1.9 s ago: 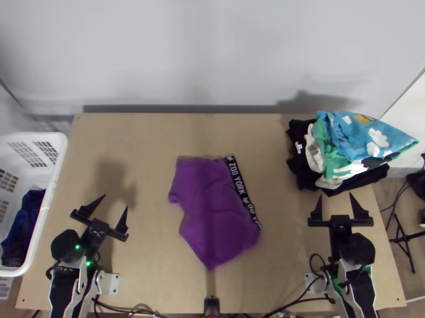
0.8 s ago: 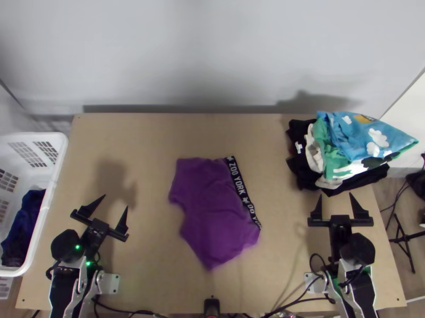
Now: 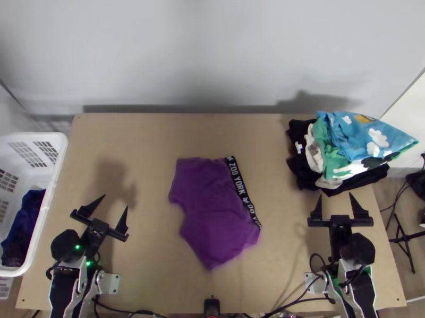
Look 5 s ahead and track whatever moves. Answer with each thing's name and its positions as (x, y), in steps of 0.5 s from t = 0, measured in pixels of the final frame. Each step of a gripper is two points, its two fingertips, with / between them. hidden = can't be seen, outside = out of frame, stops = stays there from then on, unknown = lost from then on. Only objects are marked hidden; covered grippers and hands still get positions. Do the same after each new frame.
robot's left gripper: (109, 198)/(131, 210) (110, 198)/(132, 210) (112, 198)/(134, 211) (119, 199)/(139, 214) (125, 201)/(144, 217) (123, 192)/(144, 207) (153, 195)/(166, 220) (190, 223)/(188, 253) (205, 239)/(202, 266) (205, 241)/(207, 266) (205, 243)/(210, 268)
robot's right gripper: (319, 194)/(349, 192) (318, 194)/(349, 192) (317, 194)/(347, 192) (316, 194)/(346, 192) (319, 194)/(349, 192) (315, 187)/(344, 183) (300, 186)/(329, 175) (287, 223)/(302, 198) (270, 238)/(276, 210) (258, 240)/(262, 213) (258, 242)/(260, 216)

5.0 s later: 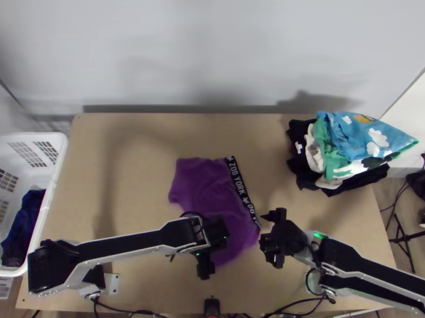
purple boxer briefs: (214, 209) (214, 209) (214, 209) (214, 209) (214, 209) (213, 209) (213, 208) (212, 204) (212, 204) (212, 207) (209, 195)
robot's left gripper: (205, 243)/(210, 268) (207, 251)/(211, 276) (206, 249)/(210, 274) (206, 250)/(210, 273) (205, 249)/(209, 272) (204, 248)/(208, 269) (205, 251)/(207, 263) (205, 248)/(206, 252) (201, 243)/(202, 246) (195, 252)/(196, 254) (189, 218)/(190, 219)
robot's right gripper: (258, 242)/(260, 216) (255, 242)/(256, 216) (255, 242)/(255, 217) (254, 243)/(255, 218) (250, 246)/(252, 222) (244, 247)/(245, 223) (243, 238)/(243, 231) (242, 231)/(242, 229) (246, 239)/(246, 238) (244, 240)/(244, 239) (236, 215)/(236, 214)

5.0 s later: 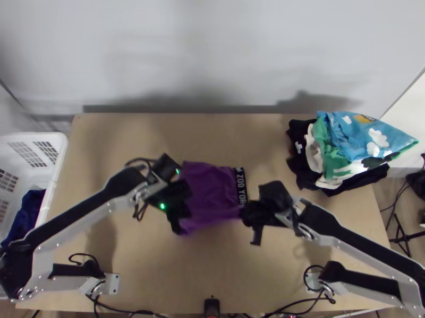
purple boxer briefs: (209, 195) (206, 189) (207, 187) (208, 185) (209, 182) (209, 182) (209, 182) (209, 182) (211, 183) (214, 183) (218, 184)
robot's left gripper: (189, 218)/(190, 219) (185, 187)/(185, 188) (185, 176)/(185, 177) (185, 172)/(186, 173) (184, 168)/(190, 178) (180, 157)/(189, 171) (187, 178)/(193, 198) (188, 184)/(192, 206) (186, 183)/(191, 204) stops
robot's right gripper: (236, 215)/(236, 214) (229, 187)/(229, 186) (226, 175)/(226, 174) (229, 169)/(229, 168) (223, 164)/(227, 155) (222, 165)/(235, 146) (230, 185)/(241, 164) (237, 205)/(244, 183) (234, 198)/(241, 179) (238, 189)/(238, 188) (249, 201)/(249, 200)

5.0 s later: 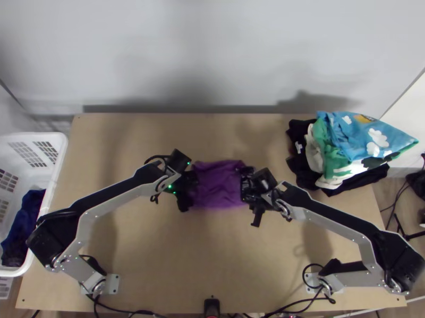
purple boxer briefs: (218, 184) (221, 185) (211, 185) (208, 185) (204, 186) (202, 186) stops
robot's left gripper: (185, 182)/(191, 202) (175, 168)/(184, 188) (167, 165)/(178, 183) (163, 162)/(175, 180) (163, 162)/(175, 180) (160, 162)/(173, 180) (166, 167)/(178, 186) (163, 166)/(176, 184) (162, 164)/(175, 182) (161, 163)/(174, 181) (162, 166)/(174, 184)
robot's right gripper: (249, 201)/(249, 200) (251, 194)/(252, 194) (223, 191)/(223, 190) (206, 191)/(206, 190) (196, 203)/(196, 203) (192, 199)/(194, 174) (218, 197)/(223, 174) (227, 196)/(231, 177) (225, 193)/(227, 177) (221, 190)/(222, 183) (213, 177)/(213, 177)

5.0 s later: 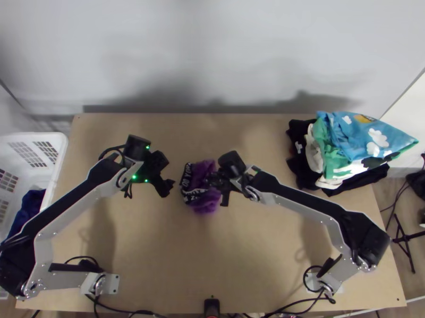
robot's left gripper: (162, 166)/(174, 184) (163, 168)/(175, 187) (163, 169)/(175, 187) (183, 173)/(195, 191) (203, 180)/(216, 191) (192, 175)/(207, 184) (137, 152)/(154, 157) (120, 159)/(138, 165) (114, 161)/(132, 166) stops
robot's right gripper: (213, 177)/(213, 177) (194, 172)/(195, 169) (191, 176)/(195, 153) (221, 160)/(233, 137) (239, 166)/(254, 144) (231, 179)/(244, 158) (212, 183)/(214, 179) (202, 187)/(202, 187) (191, 184)/(191, 184) (187, 197)/(192, 185) (202, 211)/(208, 189)

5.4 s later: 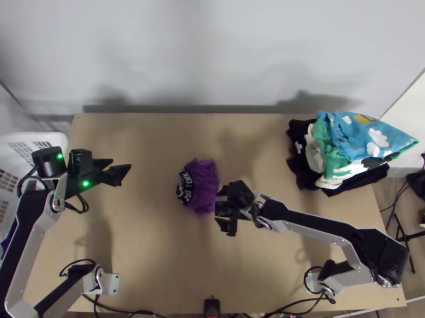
purple boxer briefs: (199, 186) (199, 186) (199, 186) (199, 186) (197, 182) (200, 171) (215, 143) (246, 116) (292, 105) (321, 112) (343, 124)
robot's left gripper: (113, 162)/(132, 167) (111, 160)/(130, 165) (110, 160)/(129, 165) (106, 159)/(125, 164) (103, 155)/(122, 160) (100, 149)/(119, 153) (102, 148)/(120, 150) (103, 152)/(121, 153) (103, 150)/(122, 152) (108, 151)/(127, 154) (115, 151)/(134, 155)
robot's right gripper: (214, 219)/(215, 195) (214, 215)/(212, 192) (215, 215)/(210, 193) (211, 211)/(205, 192) (204, 199)/(201, 190) (203, 174)/(203, 172) (214, 131)/(214, 129) (252, 102)/(253, 101) (300, 87)/(302, 87) (342, 89)/(343, 90) (369, 118)/(371, 119)

